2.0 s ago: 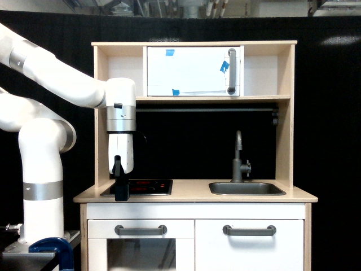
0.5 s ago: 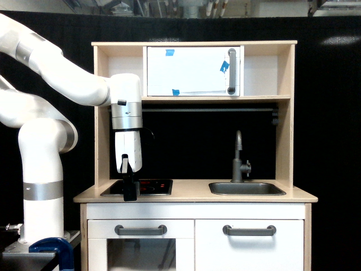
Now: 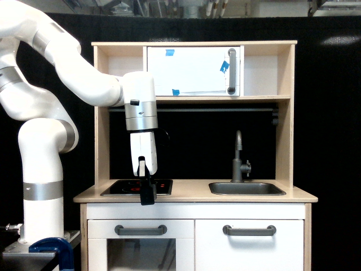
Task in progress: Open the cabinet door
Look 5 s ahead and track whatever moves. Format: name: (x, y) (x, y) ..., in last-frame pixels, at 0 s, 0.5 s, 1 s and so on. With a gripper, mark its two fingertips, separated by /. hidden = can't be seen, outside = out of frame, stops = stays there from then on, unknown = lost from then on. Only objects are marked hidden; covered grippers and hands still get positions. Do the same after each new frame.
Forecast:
gripper: (151, 193)/(146, 200) (182, 190)/(178, 198) (211, 187)/(208, 194) (232, 184)/(235, 191) (242, 182)/(249, 193) (244, 179)/(255, 194) (245, 179)/(259, 197) (245, 177)/(258, 198) (244, 180)/(254, 203) stops

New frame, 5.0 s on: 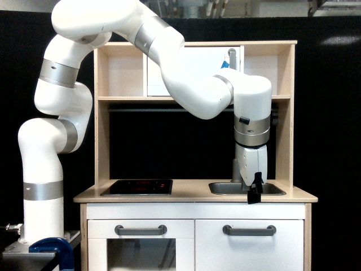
gripper: (246, 179)/(256, 202) (243, 192)/(253, 215) (246, 205)/(255, 229) (248, 211)/(257, 235) (245, 212)/(254, 235) (241, 216)/(250, 239) (242, 218)/(251, 241) (243, 218)/(252, 241) (242, 220)/(251, 243) (245, 233)/(247, 239) (246, 236)/(246, 236)

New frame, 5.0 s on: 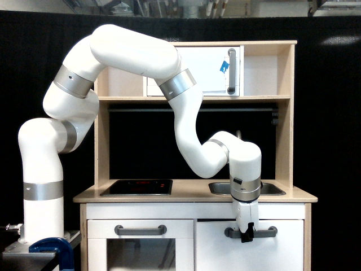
white cabinet door with gray handle: (250, 247) (250, 247) (251, 247) (252, 248) (253, 248) (256, 249) (259, 250) (263, 251) (267, 251) stops
gripper: (246, 236)/(246, 236) (246, 234)/(246, 234) (246, 235)/(246, 235) (247, 237)/(247, 237) (250, 237)/(250, 237) (253, 240)/(253, 240) (258, 245)/(258, 245) (266, 246)/(266, 246) (271, 247)/(271, 247) (275, 247)/(275, 247) (271, 235)/(280, 255)

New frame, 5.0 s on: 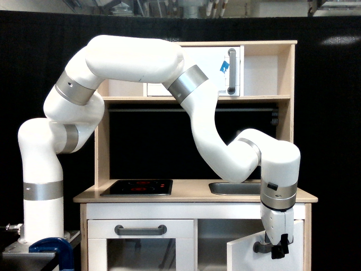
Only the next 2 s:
gripper: (271, 235)/(280, 255) (270, 229)/(282, 257) (270, 225)/(282, 252) (268, 215)/(280, 241) (262, 201)/(274, 227)

